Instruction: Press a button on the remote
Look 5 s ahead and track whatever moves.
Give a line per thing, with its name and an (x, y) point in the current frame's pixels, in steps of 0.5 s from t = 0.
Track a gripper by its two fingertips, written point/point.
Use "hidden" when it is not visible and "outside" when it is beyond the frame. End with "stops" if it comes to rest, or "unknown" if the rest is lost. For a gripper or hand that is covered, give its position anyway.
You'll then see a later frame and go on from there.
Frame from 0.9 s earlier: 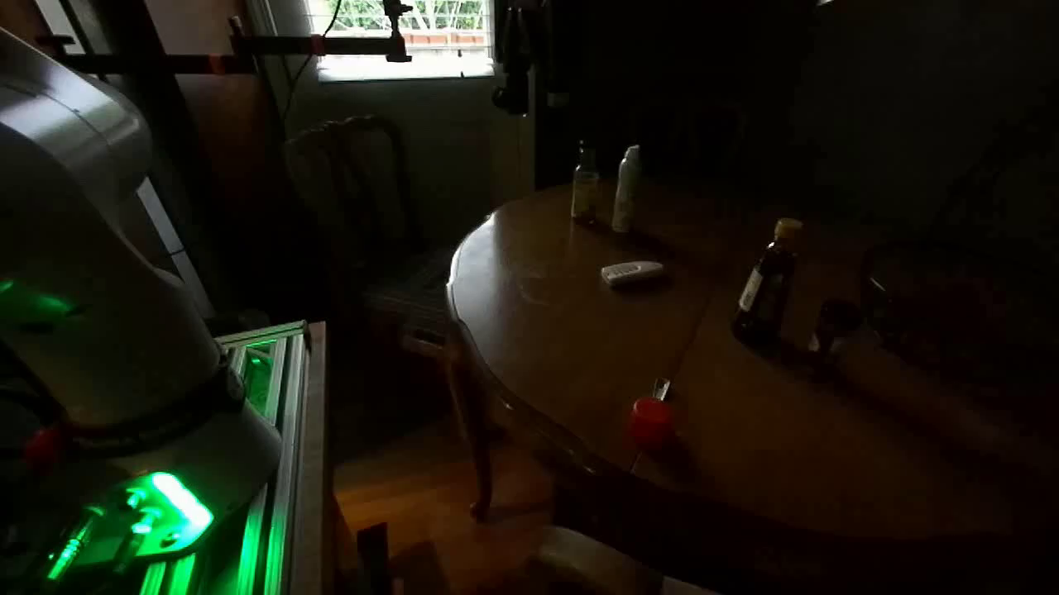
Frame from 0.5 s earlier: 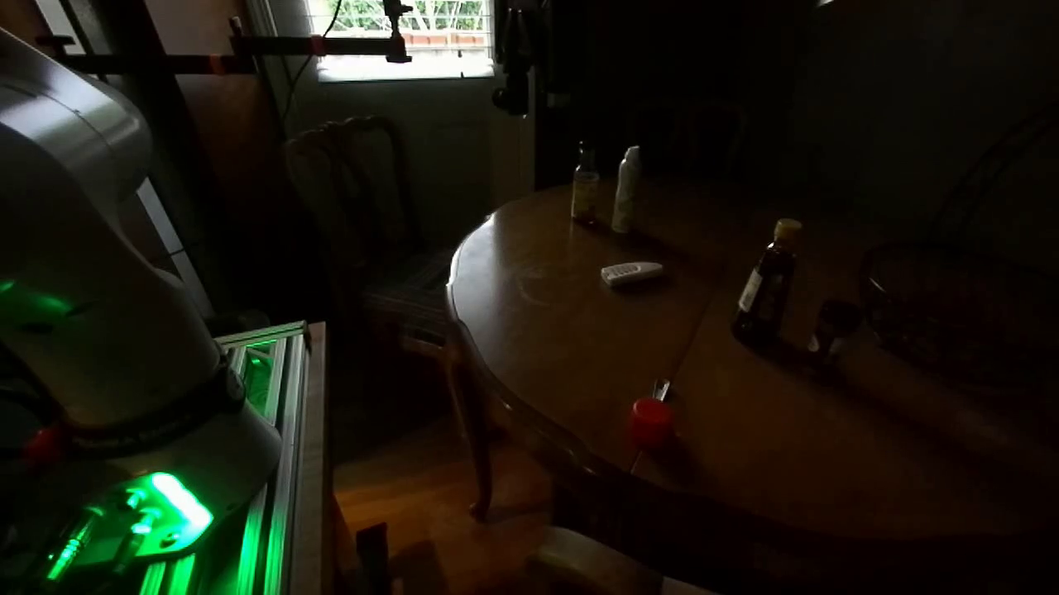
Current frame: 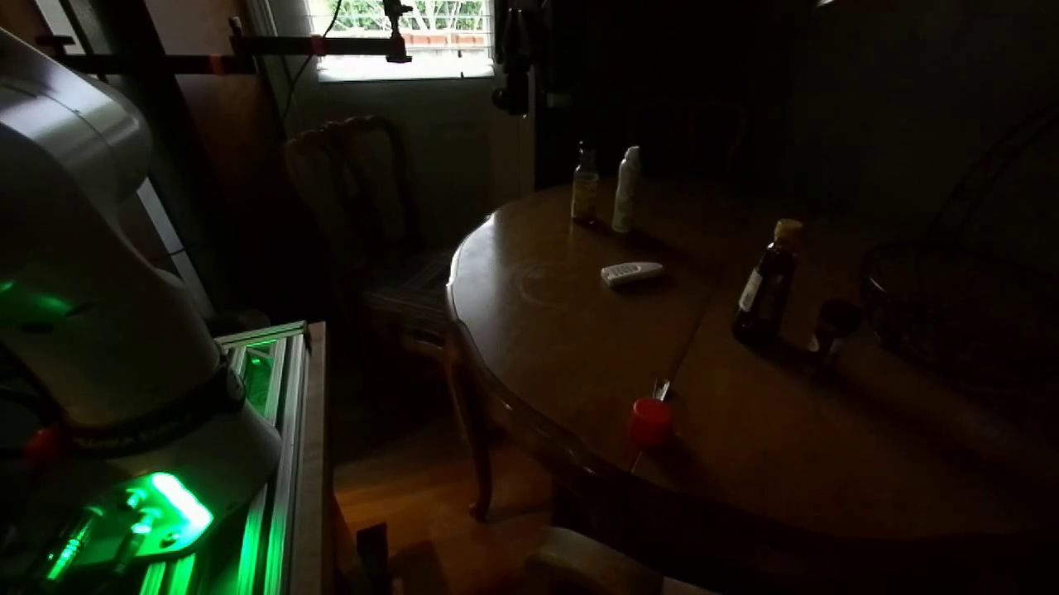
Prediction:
gripper: (554, 136)/(520, 116) (555, 136)/(521, 116) (612, 104)/(558, 93) (636, 136)/(582, 118) (637, 176)/(613, 169) (639, 205)/(639, 205) (640, 208)/(639, 208) (623, 238)/(623, 238) (623, 254)/(622, 254) (622, 260)/(622, 260) (634, 267)/(634, 267)

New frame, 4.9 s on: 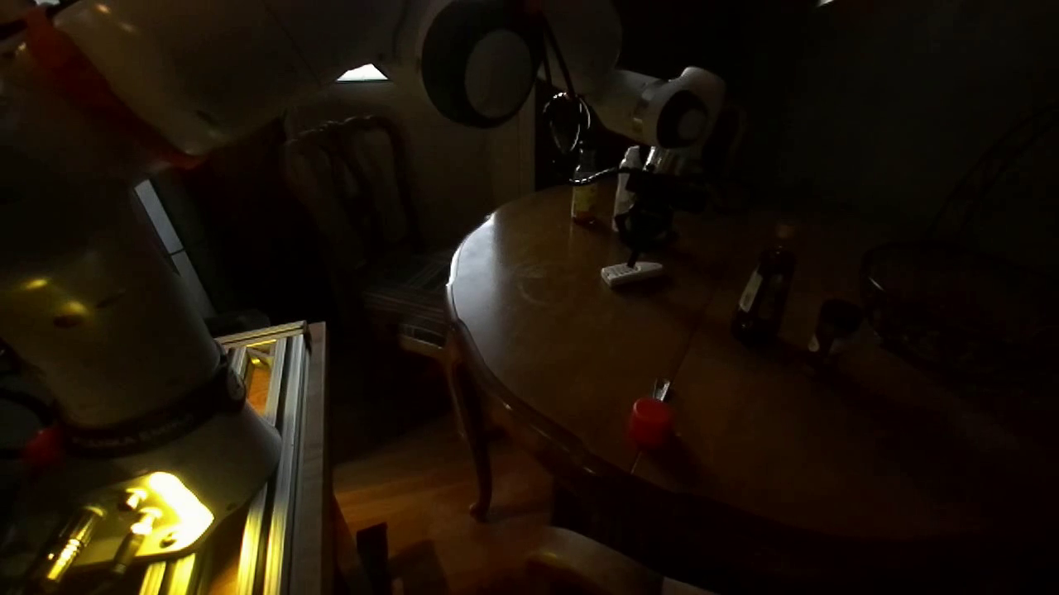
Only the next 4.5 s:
white remote control: (632, 273) (632, 273) (632, 273) (632, 273) (624, 279) (626, 288) (635, 294) stops
gripper: (633, 266)/(632, 266) (630, 268)/(630, 268) (631, 268)/(631, 268) (633, 270)/(633, 270) (623, 273)/(623, 273) (628, 285)/(627, 285) (640, 287)/(639, 287) (659, 241)/(653, 240) (674, 207)/(642, 198) (680, 188)/(637, 172)

